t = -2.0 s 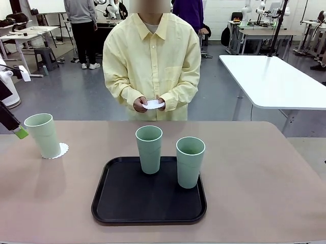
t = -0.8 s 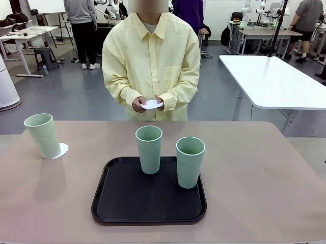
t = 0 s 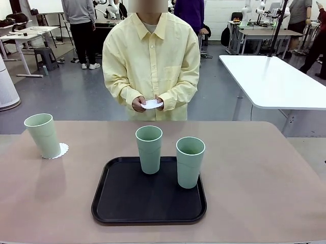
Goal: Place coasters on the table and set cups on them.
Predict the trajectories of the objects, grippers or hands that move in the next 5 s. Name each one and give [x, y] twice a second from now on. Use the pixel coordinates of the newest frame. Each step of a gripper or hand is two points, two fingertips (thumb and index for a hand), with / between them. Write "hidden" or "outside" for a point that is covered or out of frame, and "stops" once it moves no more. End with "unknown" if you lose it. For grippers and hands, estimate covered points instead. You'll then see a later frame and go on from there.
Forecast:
white paper coaster: [152, 104] [152, 104] [153, 105] [153, 105] [153, 115] [153, 125] [153, 135] stops
white paper coaster: [152, 104] [153, 104] [154, 105] [154, 105] [156, 105] [158, 104] [160, 103] [154, 105] [148, 106] [145, 107] [151, 107]
hand on the left: [146, 104]/[147, 107] [146, 104]/[147, 107] [146, 104]/[147, 107] [147, 104]/[148, 107] [147, 112]/[146, 115] [147, 119]/[144, 123] [148, 127]/[143, 131] [144, 119]/[140, 123] [140, 112]/[138, 115] [139, 107]/[138, 110] [144, 107]/[144, 109]
hand on the right: [157, 102]/[155, 107] [158, 102]/[156, 107] [159, 102]/[156, 107] [159, 102]/[157, 107] [161, 102]/[159, 106] [163, 101]/[160, 106] [165, 101]/[162, 105] [158, 102]/[154, 106] [151, 104]/[147, 108] [148, 105]/[144, 109] [154, 105]/[149, 109]

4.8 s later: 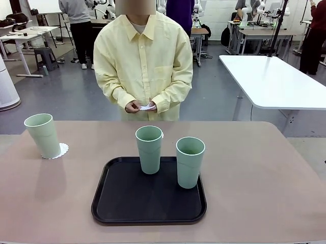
white paper coaster: [147, 107] [156, 106] [156, 105] [155, 105] [155, 104] [154, 104] stops
hand on the left: [141, 107]/[140, 110] [150, 106]/[149, 108] [150, 105]/[149, 108] [149, 104]/[148, 107] [149, 104]/[148, 106] stops
hand on the right: [150, 105]/[146, 110] [160, 104]/[155, 109] [160, 104]/[155, 108] [160, 104]/[154, 108] [158, 103]/[154, 107] [157, 103]/[154, 107] stops
robot's left gripper: outside outside outside/[6, 113] [64, 132]/[65, 120] [74, 142]/[74, 127] [74, 137]/[74, 122] [76, 135]/[79, 121] [90, 135]/[95, 120] [117, 142]/[124, 126] [122, 137]/[126, 124] [123, 137]/[127, 123]

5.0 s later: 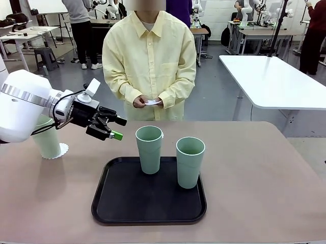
pale green cup: [149, 149] [149, 149] [149, 149] [149, 149] [149, 149] [149, 149] [149, 149] [150, 150] [153, 153] [156, 154] [157, 155]
robot's left gripper: [123, 137]/[127, 123] [126, 144]/[130, 130] [128, 146]/[131, 129] [130, 151]/[132, 135] [135, 153]/[135, 138] [139, 159]/[140, 143] [142, 163]/[143, 148] [144, 169]/[147, 153] [148, 173]/[152, 157] [152, 175]/[157, 158] [156, 177]/[162, 161]

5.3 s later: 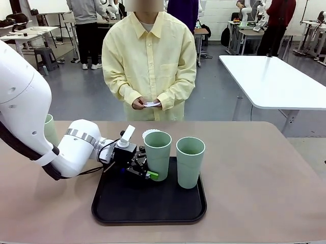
pale green cup: [158, 155] [157, 155] [159, 144] [167, 124] [166, 121] [166, 110] [164, 107] [165, 109] [158, 107] [156, 104] [156, 102]
robot's left gripper: [161, 176]/[166, 163] [166, 172]/[168, 167] [163, 166]/[169, 153] [169, 145]/[176, 137] [168, 145]/[175, 137] [168, 130]/[177, 121] [163, 127]/[174, 118] [164, 129]/[175, 120] [155, 128]/[167, 119] [157, 122]/[166, 113] [157, 119]/[164, 110]

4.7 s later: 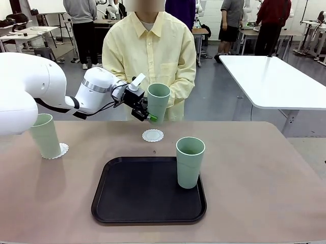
pale green cup: [158, 103] [154, 101] [155, 99] [155, 101] [154, 105] [154, 106] [153, 110] [153, 112] [153, 115] [152, 117] [152, 118]
robot's left gripper: [158, 121]/[166, 111] [156, 117]/[162, 108] [157, 115]/[162, 107] [157, 117]/[163, 108] [157, 121]/[162, 112] [156, 122]/[162, 114] [155, 125]/[162, 117] [154, 127]/[161, 120] [154, 131]/[161, 123] [154, 133]/[161, 125] [154, 135]/[161, 127]

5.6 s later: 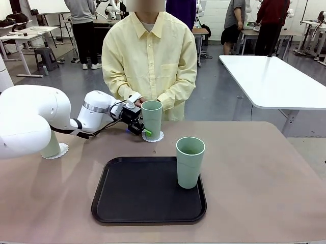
robot's left gripper: [152, 135]/[161, 126] [152, 136]/[161, 126] [151, 135]/[160, 126] [148, 134]/[158, 124] [146, 133]/[156, 123] [143, 134]/[154, 124] [131, 122]/[143, 113] [99, 108]/[109, 96] [72, 132]/[81, 114] [78, 128]/[86, 112] [78, 123]/[82, 107]

